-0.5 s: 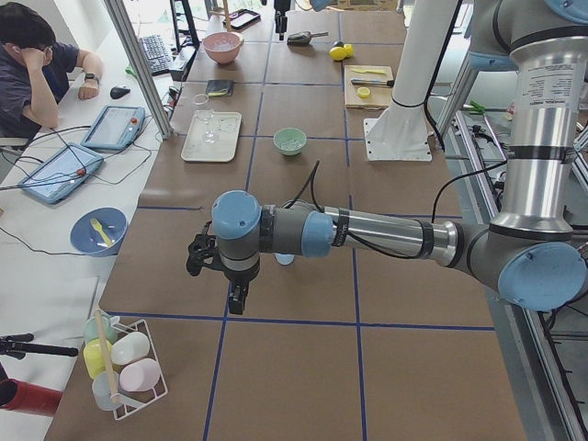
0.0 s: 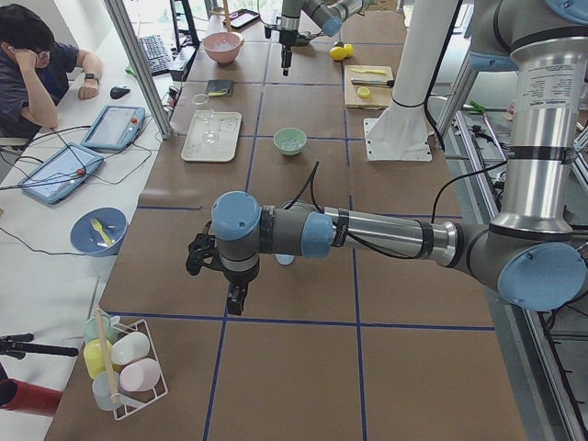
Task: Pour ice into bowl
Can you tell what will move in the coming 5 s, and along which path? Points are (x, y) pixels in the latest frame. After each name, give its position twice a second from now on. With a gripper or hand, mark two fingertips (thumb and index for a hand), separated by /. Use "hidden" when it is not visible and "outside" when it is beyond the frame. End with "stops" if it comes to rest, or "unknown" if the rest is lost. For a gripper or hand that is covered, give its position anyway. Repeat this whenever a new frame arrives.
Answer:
green bowl: (289, 141) (289, 141) (289, 141) (289, 141) (288, 141) (286, 138) (279, 114) (285, 87) (291, 61) stops
hand on the left: (12, 51)/(20, 48) (14, 51)/(23, 49) (16, 52)/(25, 50) (18, 53)/(26, 50) (20, 53)/(27, 51) (21, 53)/(29, 51) (22, 53)/(31, 51) stops
robot's right gripper: (286, 75)/(284, 68) (279, 108)/(281, 98) (280, 129)/(283, 117) (286, 135)/(287, 123) (288, 135)/(288, 130) (285, 129)/(285, 128) (278, 103)/(278, 103) (282, 66)/(282, 65) (291, 50)/(291, 49) (291, 54)/(291, 54) (292, 56)/(292, 56)

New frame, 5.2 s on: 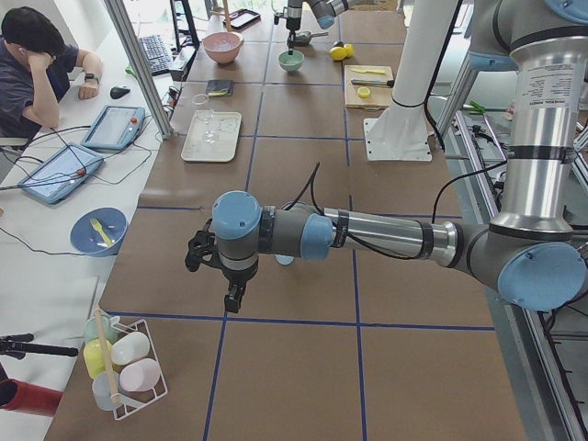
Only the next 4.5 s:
robot's left gripper: (236, 306)/(247, 273) (236, 305)/(246, 272) (235, 305)/(246, 272) (235, 304)/(245, 271) (236, 307)/(246, 273) (242, 314)/(251, 280) (245, 316)/(254, 282) (247, 320)/(256, 286) (250, 325)/(258, 291) (252, 327)/(259, 292)
robot's right gripper: (292, 56)/(292, 56) (292, 57)/(292, 55) (286, 49)/(286, 43) (285, 21)/(283, 13) (292, 7)/outside (295, 7)/outside (298, 9)/(297, 2) (305, 12)/(304, 4) stops

